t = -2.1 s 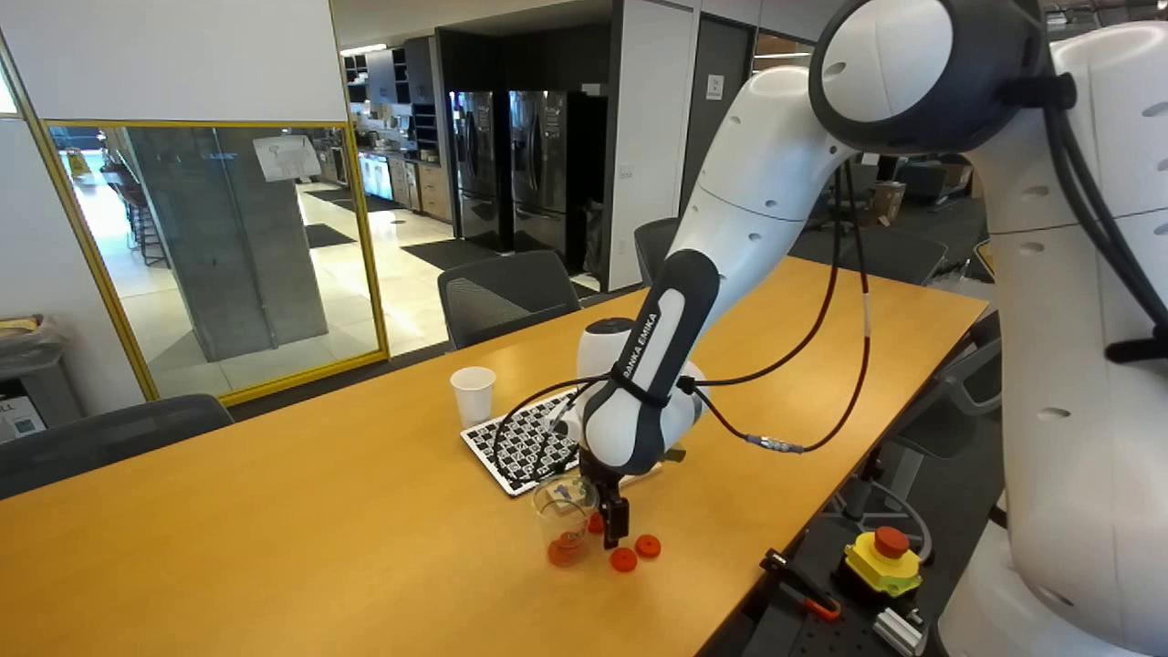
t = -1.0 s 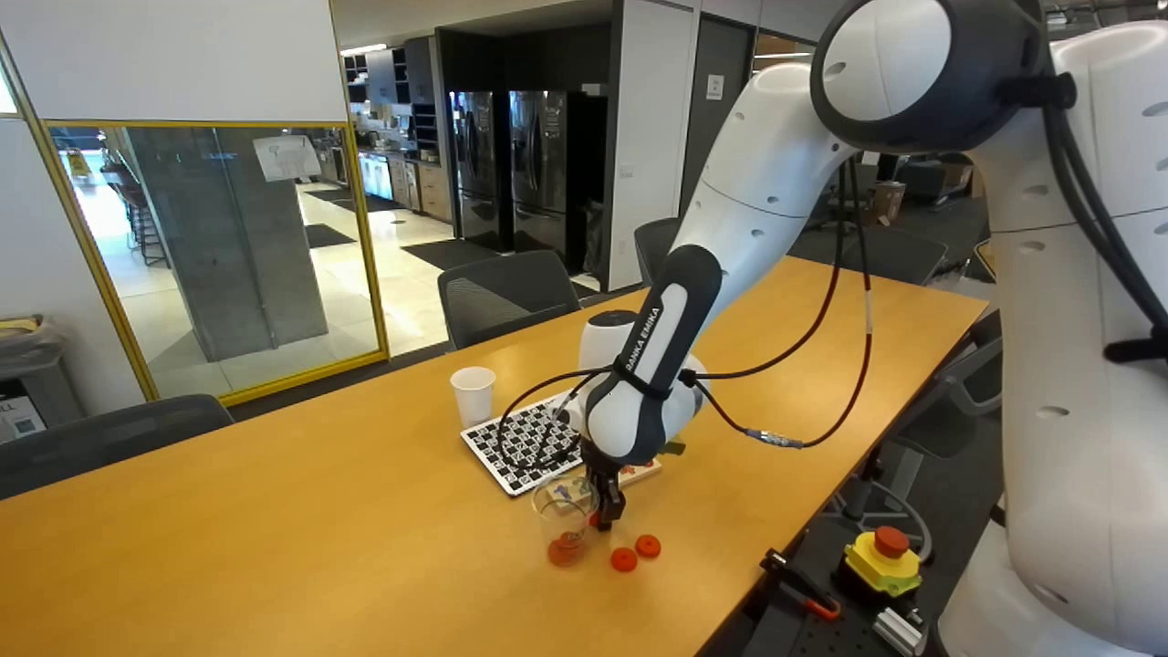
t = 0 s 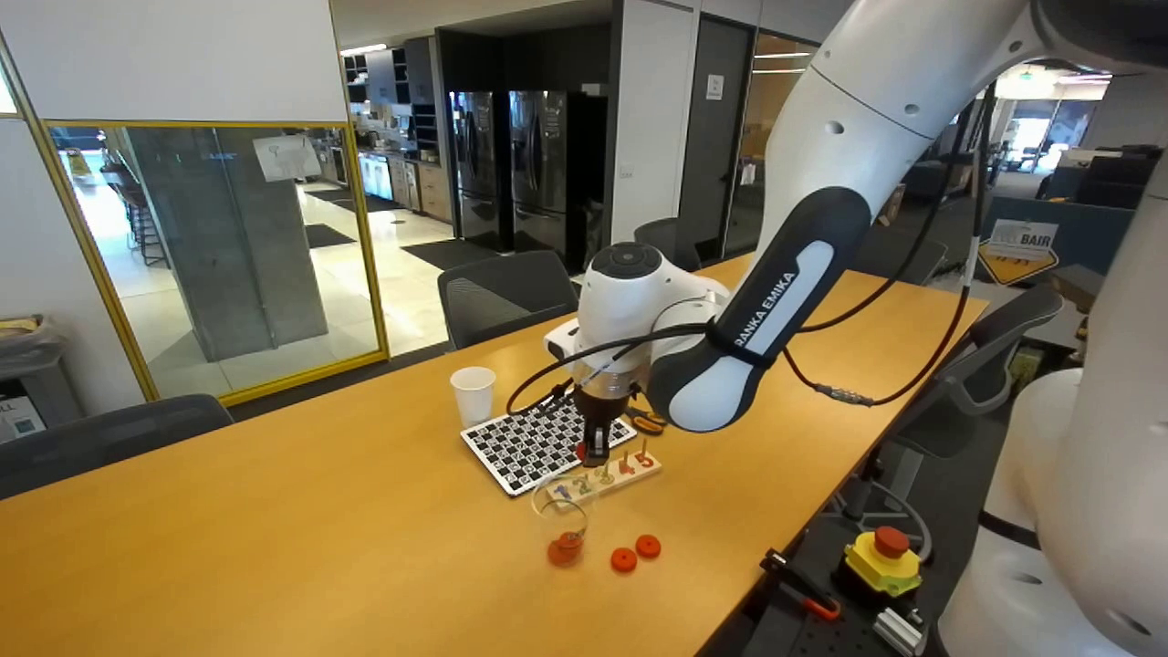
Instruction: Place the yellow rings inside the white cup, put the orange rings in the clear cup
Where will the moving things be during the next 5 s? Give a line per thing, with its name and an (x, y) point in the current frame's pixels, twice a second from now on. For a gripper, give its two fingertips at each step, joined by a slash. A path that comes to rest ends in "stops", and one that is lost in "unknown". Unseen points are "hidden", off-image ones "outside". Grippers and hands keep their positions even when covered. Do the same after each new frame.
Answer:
orange ring: (588, 451) (569, 490) (558, 500) (560, 491) (565, 499) (568, 538) stops
gripper: (588, 442)/(588, 464) (573, 481)/(571, 505) (559, 497)/(554, 521) (566, 482)/(561, 504) (574, 473)/(566, 502) (582, 458)/(564, 503) (628, 437)/(594, 469) (657, 448)/(629, 483) (649, 475)/(647, 519) (630, 508)/(646, 555) (618, 535)/(638, 584)

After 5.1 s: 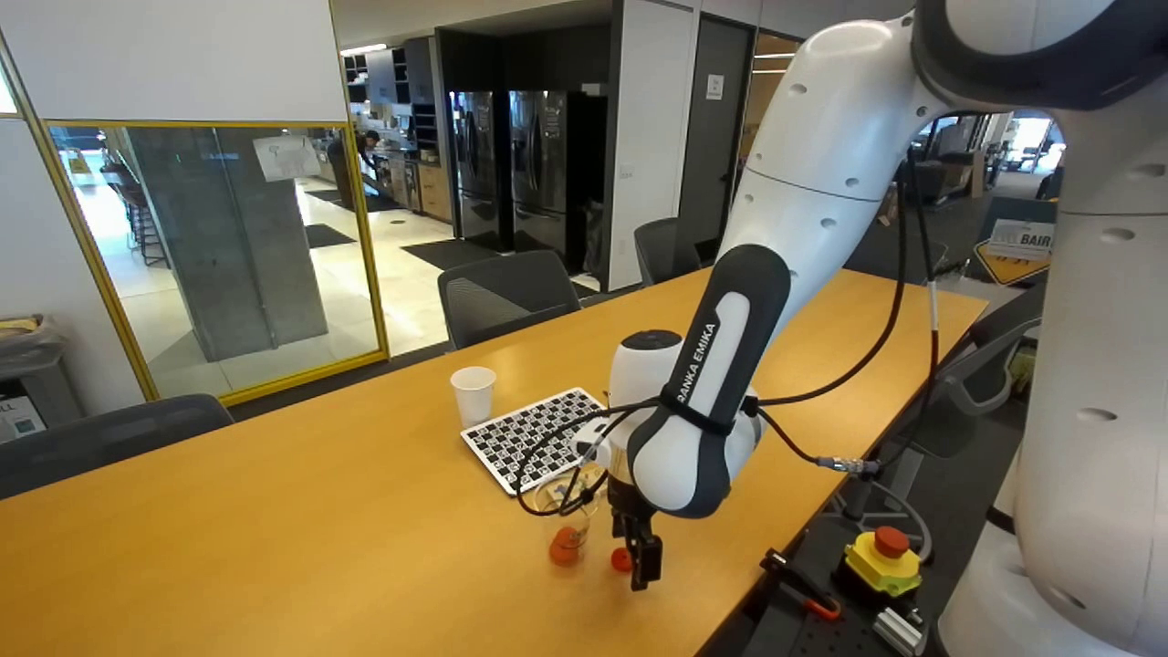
orange ring: (624, 558) (624, 558) (624, 558) (624, 558) (624, 558) (624, 558) (624, 558) (624, 558) (623, 559) (621, 545) (617, 512)
gripper: (618, 538)/(637, 587) (620, 546)/(641, 594) (620, 546)/(642, 594) (616, 542)/(636, 591) (611, 537)/(630, 585) (613, 534)/(632, 583) (613, 535)/(632, 583) (615, 540)/(633, 587) (618, 555)/(626, 577) (615, 546)/(622, 568) (620, 518)/(626, 539)

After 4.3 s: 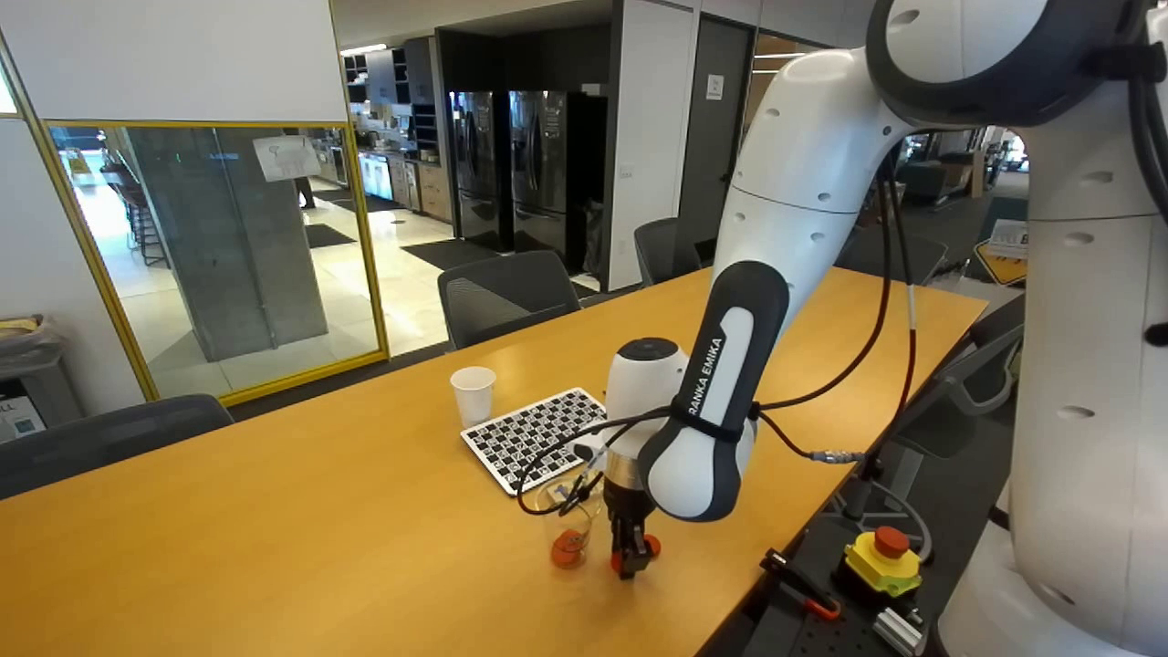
orange ring: (622, 560) (619, 528) (615, 495) (597, 477) (581, 483) (574, 518) (570, 540) stops
gripper: (617, 554)/(624, 576) (614, 532)/(621, 554) (621, 493)/(626, 515) (596, 464)/(597, 485) (579, 475)/(578, 493) (577, 489)/(576, 507) (583, 471)/(571, 505) (634, 444)/(603, 474) (672, 448)/(629, 472) (681, 492)/(636, 516) (670, 524)/(624, 544)

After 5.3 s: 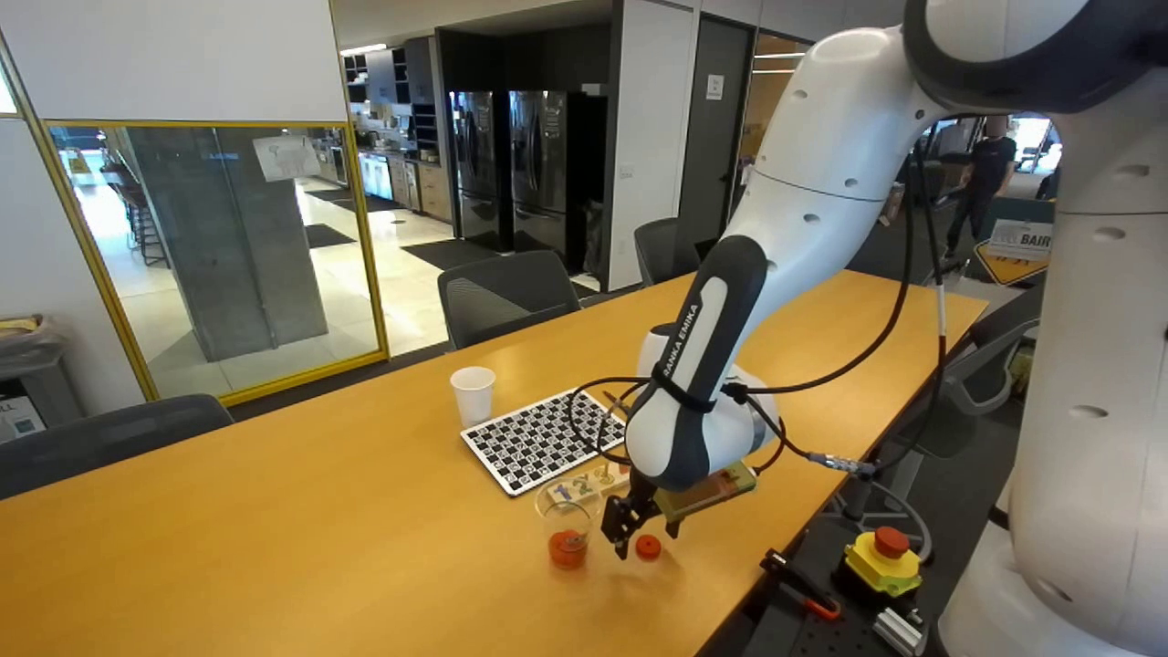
orange ring: (648, 546) (648, 546) (648, 546) (649, 546) (653, 538) (638, 492) (607, 454) (586, 479) (581, 488) (581, 492) (574, 520)
gripper: (668, 535)/(622, 555) (668, 540)/(622, 560) (673, 536)/(627, 554) (666, 543)/(635, 555) (662, 538)/(641, 546) (649, 492)/(628, 500) (615, 450)/(593, 457) (596, 475)/(572, 484) (594, 488)/(570, 498) (594, 491)/(570, 501) (595, 484)/(561, 498)

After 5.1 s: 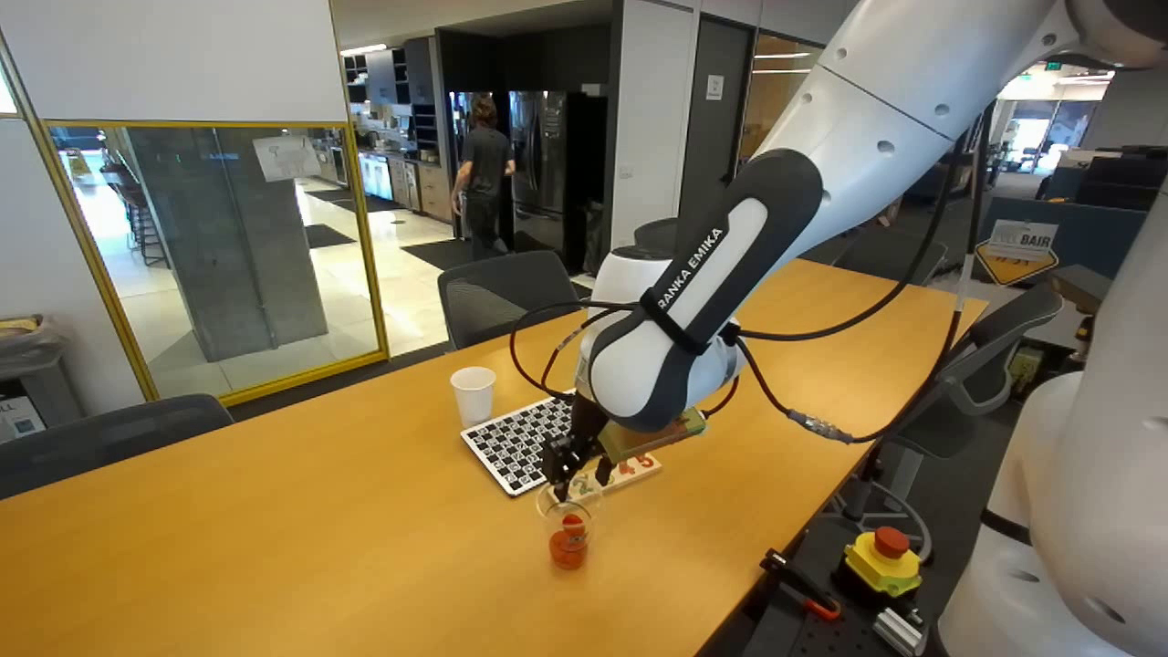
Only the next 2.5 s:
gripper: (598, 482)/(560, 496) (626, 456)/(578, 480) (676, 406)/(624, 433) (758, 359)/(700, 383) (794, 338)/(747, 365) (792, 345)/(753, 371)

